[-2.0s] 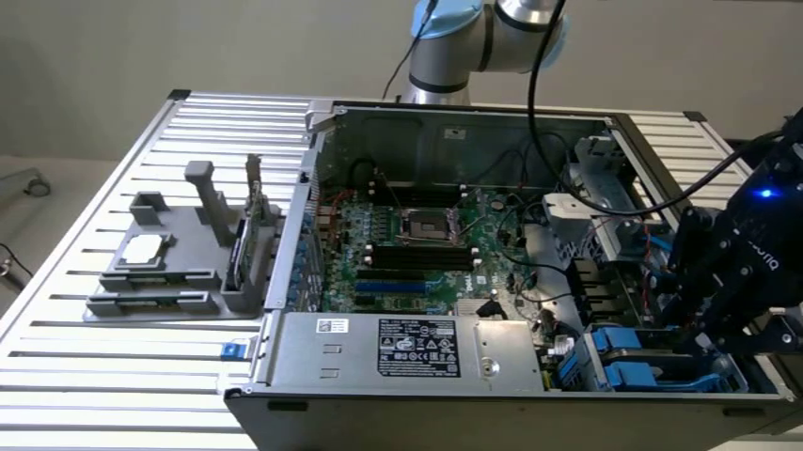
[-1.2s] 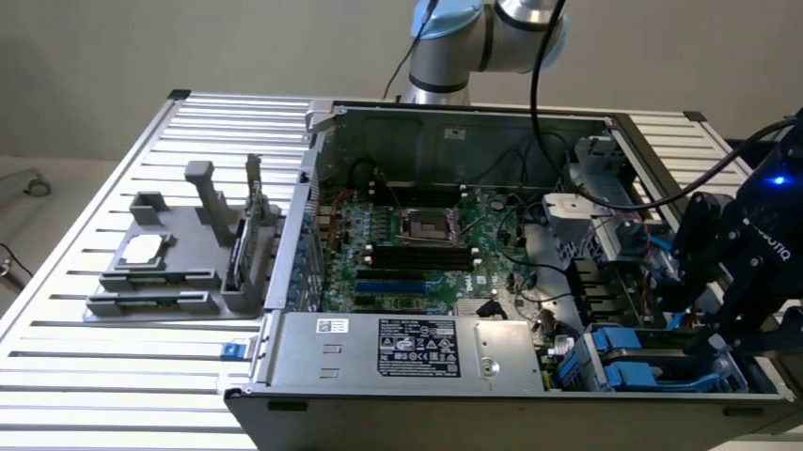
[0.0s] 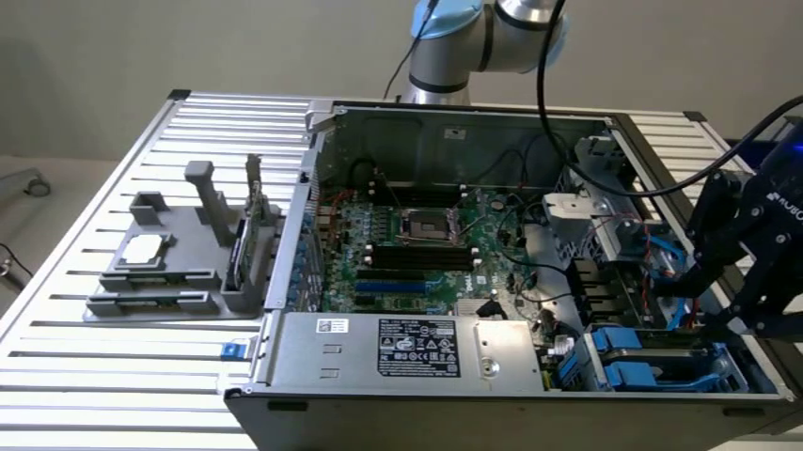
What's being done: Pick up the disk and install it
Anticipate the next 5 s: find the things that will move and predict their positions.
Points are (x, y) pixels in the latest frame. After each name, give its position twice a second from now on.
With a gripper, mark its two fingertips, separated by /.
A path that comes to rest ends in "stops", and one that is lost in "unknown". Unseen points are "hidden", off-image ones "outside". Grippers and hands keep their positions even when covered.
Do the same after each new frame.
gripper: (704, 340)/(681, 300) (711, 334)/(687, 294) (715, 331)/(691, 290) (714, 329)/(690, 288) (706, 329)/(682, 288) (680, 329)/(659, 288) (659, 319)/(640, 279) (651, 307)/(632, 269) (651, 307)/(633, 269) stops

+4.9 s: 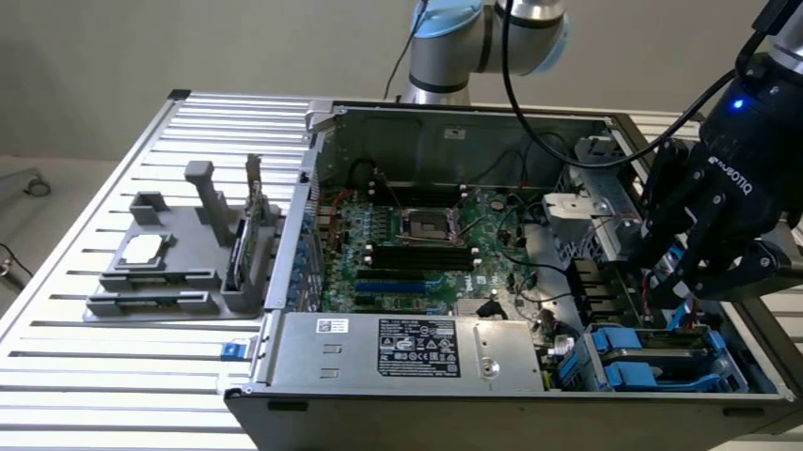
gripper: (656, 310)/(638, 272) (657, 311)/(639, 273) (657, 310)/(639, 273) (658, 310)/(640, 273) (659, 311)/(641, 274) (662, 311)/(643, 275) (662, 312)/(643, 276) (662, 312)/(644, 277) (658, 307)/(647, 286) stops

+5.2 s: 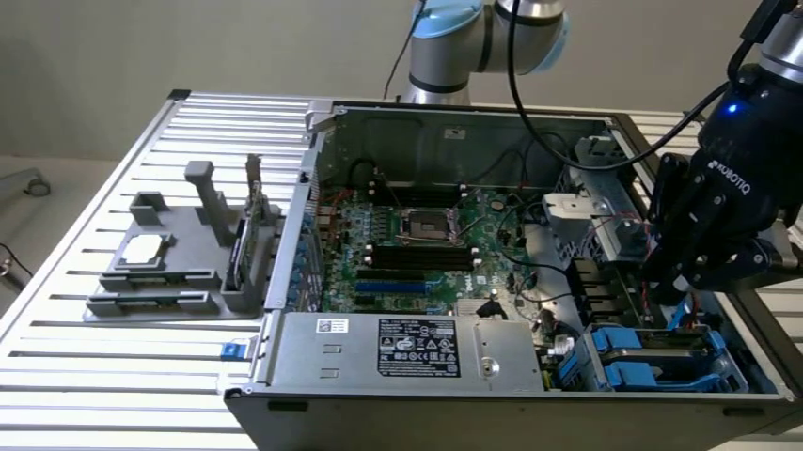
gripper: (659, 306)/(647, 285) (661, 307)/(649, 287) (662, 307)/(650, 286) (662, 306)/(652, 287) (659, 300)/(655, 294) (655, 303)/(652, 297) (652, 308)/(649, 302) (650, 313)/(648, 308) (650, 320)/(647, 315) (651, 329)/(648, 324) (650, 331)/(647, 325)

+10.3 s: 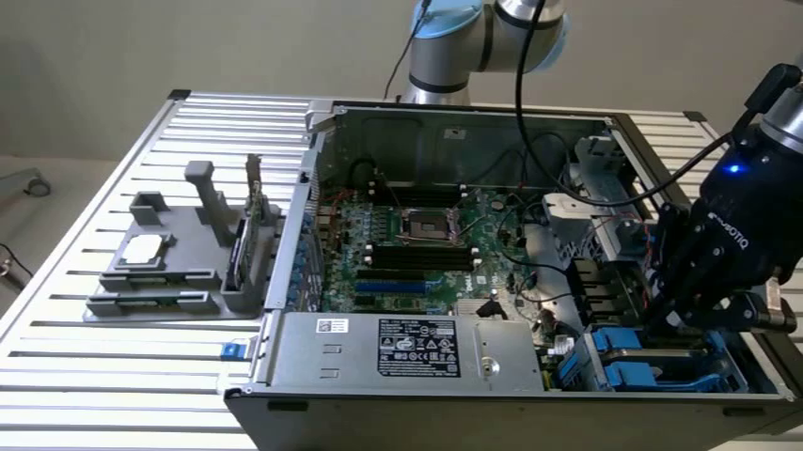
gripper: (652, 335)/(649, 330) (653, 337)/(650, 331) (654, 338)/(651, 332) (654, 339)/(651, 333) (653, 339)/(650, 333) (652, 339)/(649, 333) (653, 339)/(649, 332) (662, 349)/(647, 318) (672, 356)/(647, 305) (674, 359)/(644, 298) (658, 357)/(632, 301)

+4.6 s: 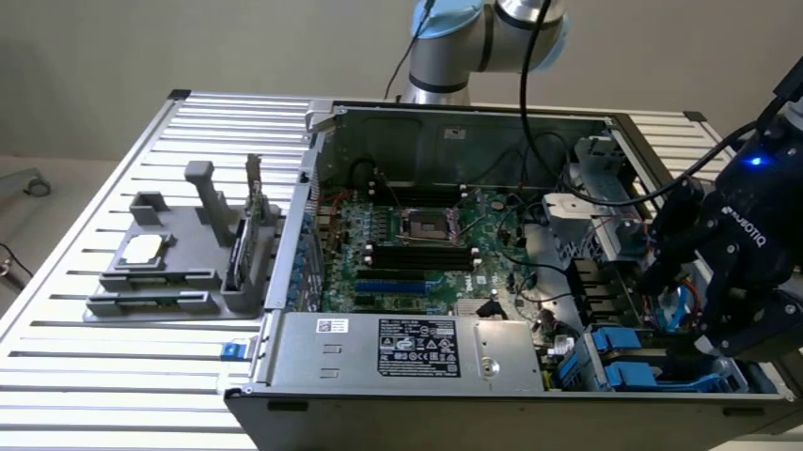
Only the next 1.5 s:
gripper: (672, 359)/(643, 298) (653, 356)/(629, 303) (633, 347)/(619, 314) (619, 334)/(615, 323)

